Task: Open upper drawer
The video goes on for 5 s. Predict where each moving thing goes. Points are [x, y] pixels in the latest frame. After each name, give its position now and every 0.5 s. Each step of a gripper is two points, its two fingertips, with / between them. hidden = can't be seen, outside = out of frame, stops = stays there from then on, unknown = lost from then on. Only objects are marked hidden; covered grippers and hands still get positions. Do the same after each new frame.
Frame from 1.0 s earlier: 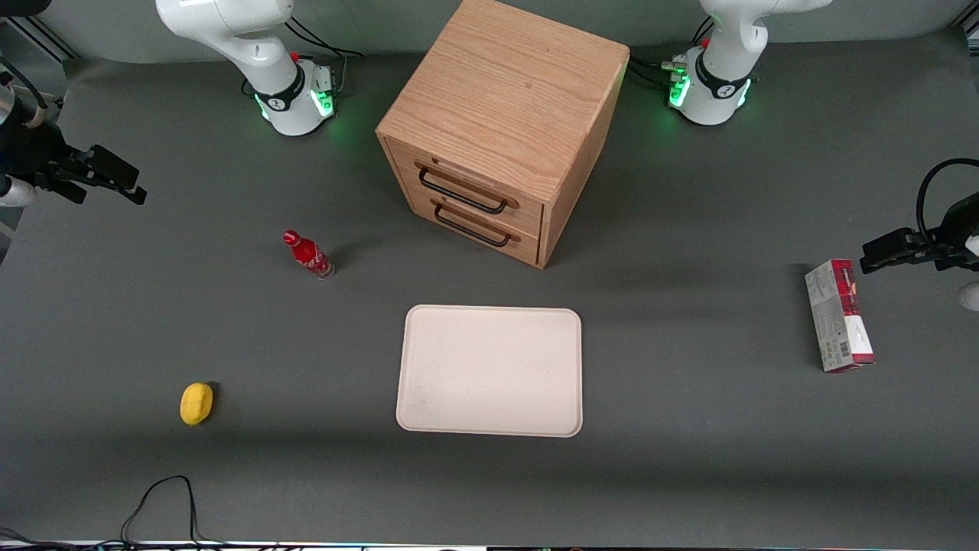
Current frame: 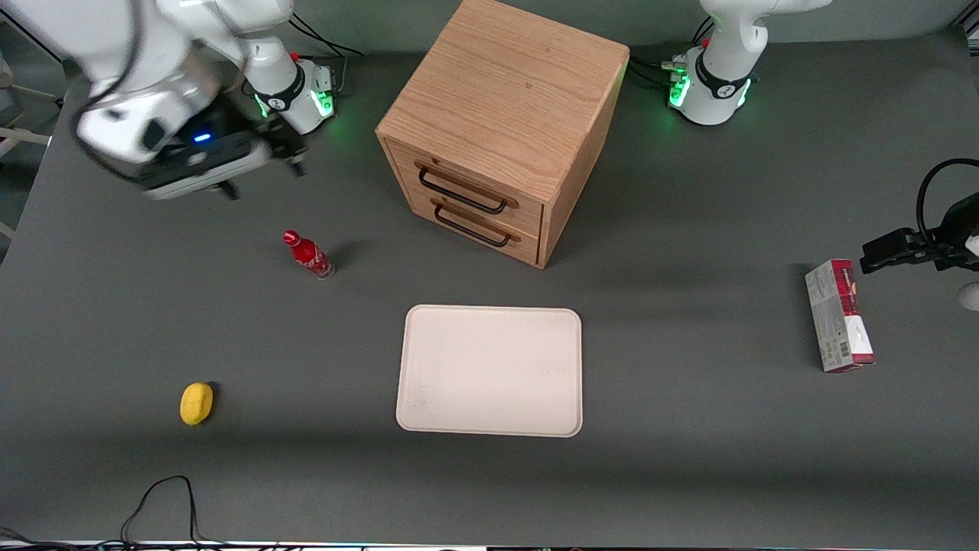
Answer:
wooden upper drawer with black handle: [488, 148] [488, 148] [488, 148] [488, 148] [488, 148] [488, 148] [476, 170] [459, 200] [441, 231] stops
left gripper: [298, 171]/[301, 153] [372, 171]/[365, 156] [435, 174]/[420, 160] [447, 187]/[432, 173] [459, 200]/[445, 187] [464, 200]/[455, 191] [453, 221]/[447, 214] [433, 253]/[427, 247] [412, 287]/[406, 281] [323, 260]/[318, 251] [218, 219]/[214, 206]

